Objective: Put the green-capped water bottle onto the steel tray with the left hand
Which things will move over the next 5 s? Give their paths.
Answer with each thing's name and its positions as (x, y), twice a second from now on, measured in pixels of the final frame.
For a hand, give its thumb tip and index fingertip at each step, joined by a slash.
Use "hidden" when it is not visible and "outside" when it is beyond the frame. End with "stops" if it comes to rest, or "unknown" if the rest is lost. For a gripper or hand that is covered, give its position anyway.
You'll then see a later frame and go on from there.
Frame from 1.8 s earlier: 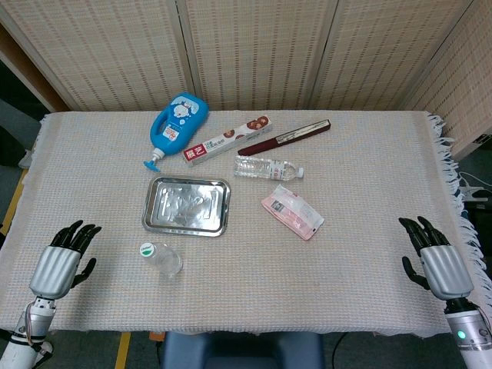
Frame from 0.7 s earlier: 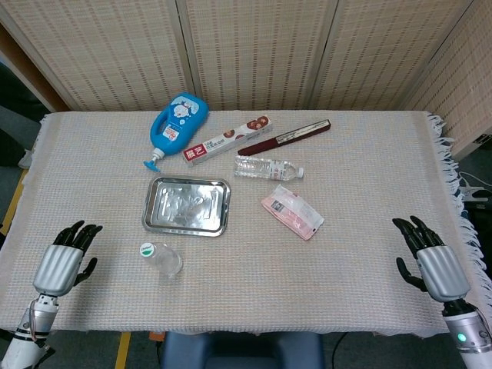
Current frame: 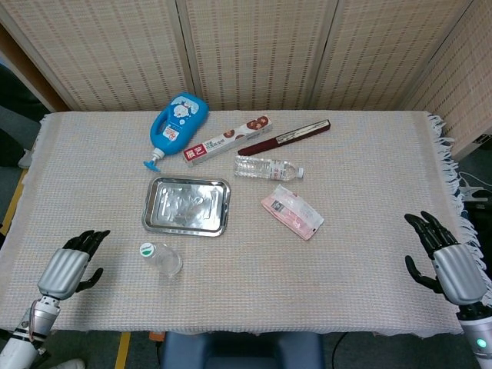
green-capped clear water bottle: (162, 258) (162, 258) (162, 258) (166, 258) (167, 256) (145, 244) (101, 212) (121, 218) (108, 214) (113, 214) (119, 210)
left robot hand: (101, 269)/(110, 231) (128, 272)/(129, 228) (158, 273)/(158, 228) (170, 270)/(167, 225) (177, 264)/(174, 225) (156, 237)/(156, 230) (117, 207)/(115, 199) (127, 208)/(129, 202) (121, 210)/(119, 197) (120, 207)/(121, 197) (124, 199)/(126, 195)
right robot hand: (407, 257)/(404, 215) (407, 258)/(404, 218) (404, 260)/(399, 219) (402, 260)/(397, 220) (401, 260)/(395, 220) (401, 259)/(395, 220) (399, 261)/(392, 222) (397, 261)/(389, 223) stops

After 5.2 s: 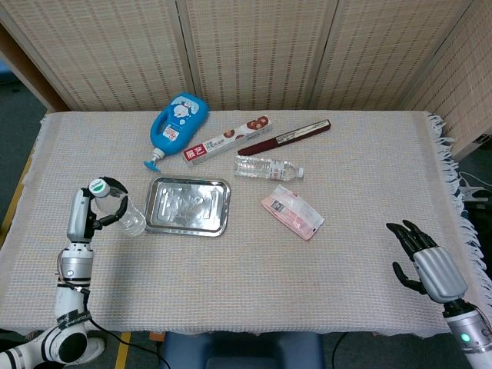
green-capped clear water bottle: (118, 207) (118, 188) (128, 211) (150, 205) (170, 201) (185, 200) (178, 196) (173, 198) (171, 195) (164, 196) (162, 197)
left robot hand: (126, 197)/(127, 192) (126, 178)/(127, 173) (138, 201)/(138, 196) (160, 195)/(159, 189) (181, 189)/(179, 183) (196, 188)/(193, 182) (190, 184)/(187, 178) (186, 188)/(182, 179) (182, 186)/(173, 159) (176, 188)/(161, 155) (174, 190)/(155, 154)

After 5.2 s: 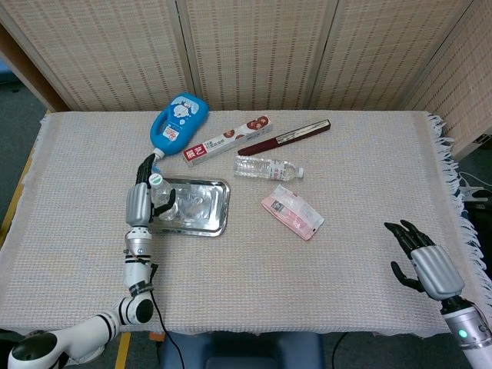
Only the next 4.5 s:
green-capped clear water bottle: (163, 198) (163, 197) (159, 197) (158, 198) (161, 200) (163, 201) (159, 199) (149, 196) stops
left robot hand: (174, 190)/(155, 154) (173, 191)/(155, 156) (165, 192)/(147, 157) (165, 196)/(148, 160) (171, 202)/(155, 164) (174, 206)/(158, 167) (168, 206)/(152, 167) (154, 207)/(136, 168) (147, 209)/(130, 170) (125, 210)/(112, 171)

